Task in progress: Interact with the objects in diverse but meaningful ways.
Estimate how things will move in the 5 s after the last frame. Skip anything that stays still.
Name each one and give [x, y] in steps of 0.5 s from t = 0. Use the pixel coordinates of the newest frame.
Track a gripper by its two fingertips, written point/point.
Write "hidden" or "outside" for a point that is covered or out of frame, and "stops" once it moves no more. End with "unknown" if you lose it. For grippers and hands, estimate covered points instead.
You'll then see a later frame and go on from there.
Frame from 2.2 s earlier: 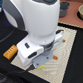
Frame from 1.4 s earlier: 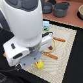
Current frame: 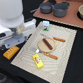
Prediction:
toy bread loaf: [11, 52] [11, 52] [11, 52] [11, 52] [11, 52] [11, 52] [13, 53] [17, 49] [25, 38] [35, 27] [44, 23]
robot gripper: [11, 47]/[26, 41] [6, 45]/[22, 46] [7, 43]/[19, 50] [6, 44]/[17, 52] [7, 46]/[17, 54] [8, 48]/[17, 56] [10, 49]/[17, 55] [14, 46]/[21, 50] [20, 37]/[30, 38] [29, 28]/[40, 27] [38, 24]/[49, 22]

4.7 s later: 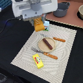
toy bread loaf: [39, 24] [48, 22] [56, 21] [58, 22] [58, 24] [58, 27] [58, 30] [57, 31] stops
robot gripper: [33, 26]/[44, 23] [42, 23]/[53, 21] [50, 23]/[60, 20] [52, 24]/[61, 21] [54, 25]/[61, 22] [54, 28]/[61, 25] [54, 31]/[61, 28] [52, 33]/[63, 28] [55, 29]/[66, 24] [54, 29]/[65, 25] [49, 35]/[61, 31]

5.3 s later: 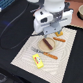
brown sausage: [48, 44] [48, 44] [48, 44] [48, 44] [47, 44] [48, 43] [52, 37] [51, 30] [48, 28] [45, 26] [43, 24]
robot gripper: [45, 38]/[59, 34] [44, 40]/[57, 37] [42, 43]/[55, 40] [40, 45]/[53, 42] [42, 46]/[50, 44] [46, 44]/[50, 43] [49, 38]/[54, 37] [48, 31]/[54, 30] [45, 29]/[51, 28] [42, 27]/[47, 26] [39, 25]/[44, 24]

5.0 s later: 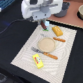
brown sausage: [43, 24] [41, 25] [39, 25] [37, 31] [35, 35] [35, 38] [35, 40] [35, 39] [35, 40] [35, 40] [35, 40]
robot gripper: [39, 25]/[44, 24] [38, 26]/[42, 25] [36, 27]/[41, 26] [35, 32]/[39, 31] [33, 36]/[37, 35] [33, 39]/[37, 38] [32, 41]/[37, 40] [30, 40]/[42, 38] [34, 34]/[47, 31] [39, 27]/[52, 23] [44, 19]/[56, 15]

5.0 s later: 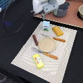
light blue milk carton: [46, 26] [46, 26] [46, 26] [46, 26] [46, 26] [47, 26] [48, 24] [50, 18] [50, 13] [47, 14] [39, 23]
robot gripper: [44, 19]/[56, 15] [44, 17]/[56, 14] [42, 16]/[55, 17] [42, 18]/[54, 21] [41, 22]/[53, 24] [43, 24]/[51, 26] [44, 22]/[52, 24] [46, 17]/[54, 18] [46, 11]/[55, 12] [42, 12]/[52, 13] [34, 21]/[44, 22]

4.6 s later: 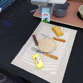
light blue milk carton: [46, 15] [37, 25] [27, 34] [26, 39] [24, 45] [23, 50] [22, 55] [21, 59] [22, 59] [22, 59] [22, 59]
robot gripper: [41, 13]/[51, 14] [32, 23]/[43, 25] [21, 32]/[32, 34] [20, 38]/[31, 39] [18, 44]/[29, 44] [17, 50]/[28, 49] [16, 55]/[26, 54] [16, 59]/[26, 57] [17, 59]/[27, 56] [15, 61]/[30, 56] [14, 59]/[31, 54]

